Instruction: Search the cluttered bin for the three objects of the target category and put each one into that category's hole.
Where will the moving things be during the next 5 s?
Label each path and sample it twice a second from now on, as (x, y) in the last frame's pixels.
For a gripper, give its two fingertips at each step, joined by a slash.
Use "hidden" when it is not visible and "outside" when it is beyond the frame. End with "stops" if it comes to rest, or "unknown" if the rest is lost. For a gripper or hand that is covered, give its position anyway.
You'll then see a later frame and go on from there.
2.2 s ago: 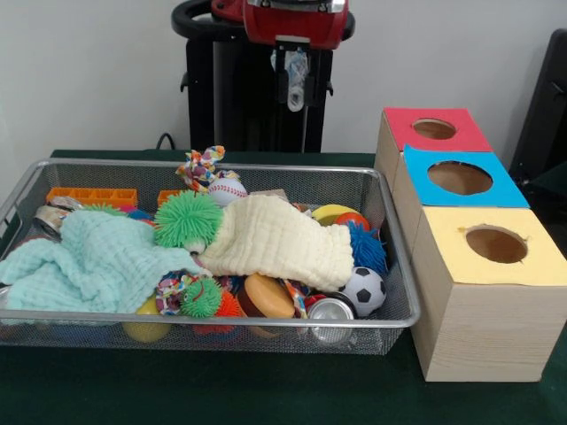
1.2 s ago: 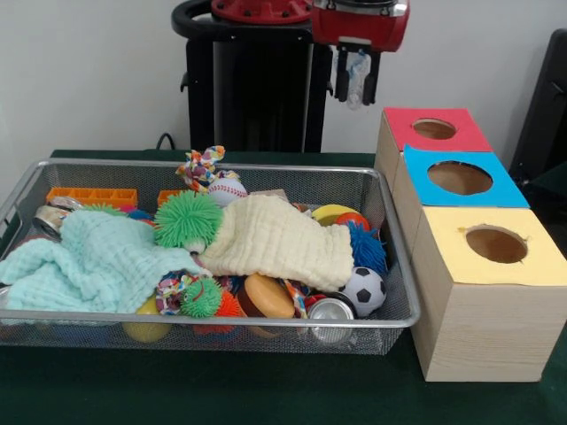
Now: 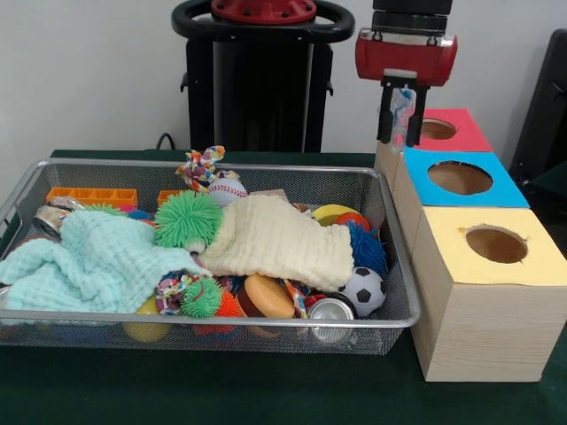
crushed clear plastic bottle: (401, 117) (418, 112) (434, 102) (403, 99) (367, 77) (361, 49) (340, 36) (314, 28) (302, 29) (311, 36) (333, 40)
gripper: (402, 145)/(388, 143) (428, 132)/(414, 130) (432, 121)/(419, 119) (391, 110)/(378, 107) (363, 70)/(350, 66) (360, 30)/(348, 26) (338, 23)/(326, 19) outside (281, 8)/(271, 6) (299, 23)/(289, 22) (315, 18)/(305, 18)

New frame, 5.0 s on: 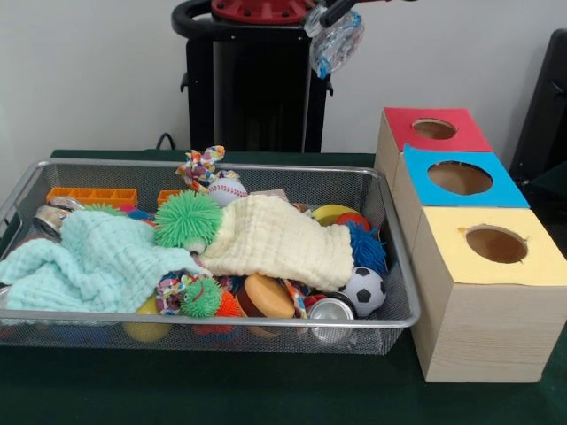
crushed clear plastic bottle: (335, 40) (342, 46) (357, 64) (372, 89) (390, 115) (411, 132) (425, 139) (442, 146) (453, 154) (455, 159) (457, 165)
gripper: (315, 18)/(305, 18) (318, 20)/(309, 21) (336, 48)/(328, 49) (352, 76)/(344, 76) (360, 101)/(353, 101) (383, 126)/(378, 126) (390, 130)/(386, 131) (409, 140)/(405, 140) (420, 148)/(416, 148) (420, 157)/(417, 157) (421, 158)/(417, 158)

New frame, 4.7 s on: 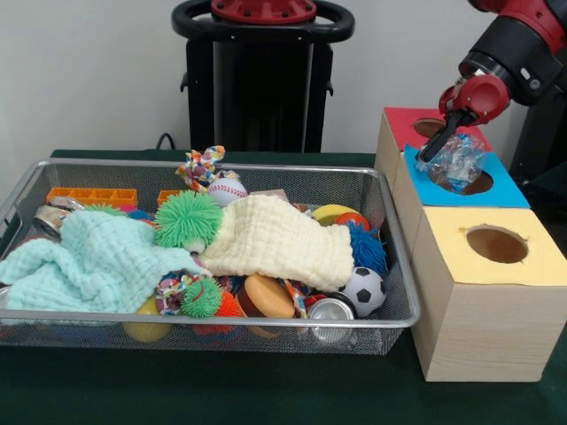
gripper: (420, 157)/(417, 157) (425, 158)/(417, 158) (440, 159)/(430, 159) (452, 162)/(442, 162) (474, 160)/(463, 159) (461, 134)/(447, 131) (449, 128)/(427, 123) (419, 140)/(392, 133) (376, 122)/(350, 115) (370, 101)/(343, 93) (367, 94)/(339, 86)

